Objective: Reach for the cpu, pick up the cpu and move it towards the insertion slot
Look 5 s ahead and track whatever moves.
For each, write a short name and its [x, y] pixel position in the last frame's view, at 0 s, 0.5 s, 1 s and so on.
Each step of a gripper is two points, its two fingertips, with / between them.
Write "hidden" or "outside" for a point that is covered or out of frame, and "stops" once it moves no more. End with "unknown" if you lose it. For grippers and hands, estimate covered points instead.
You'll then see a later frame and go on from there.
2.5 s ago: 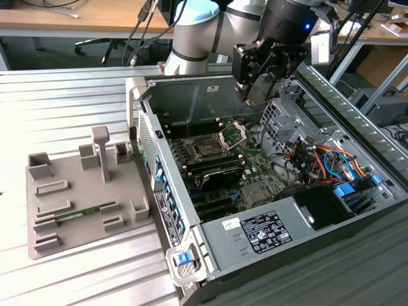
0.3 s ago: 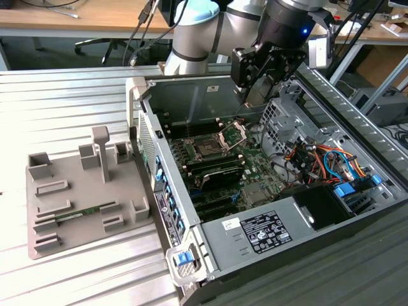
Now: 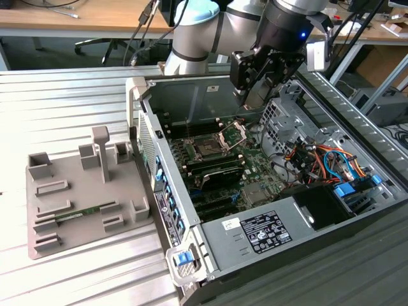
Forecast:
gripper: [260, 98]/[241, 101] [259, 101]/[240, 105] [258, 102]/[239, 106] [258, 103]/[239, 106] [258, 103]/[239, 107] [258, 104]/[239, 107] stops

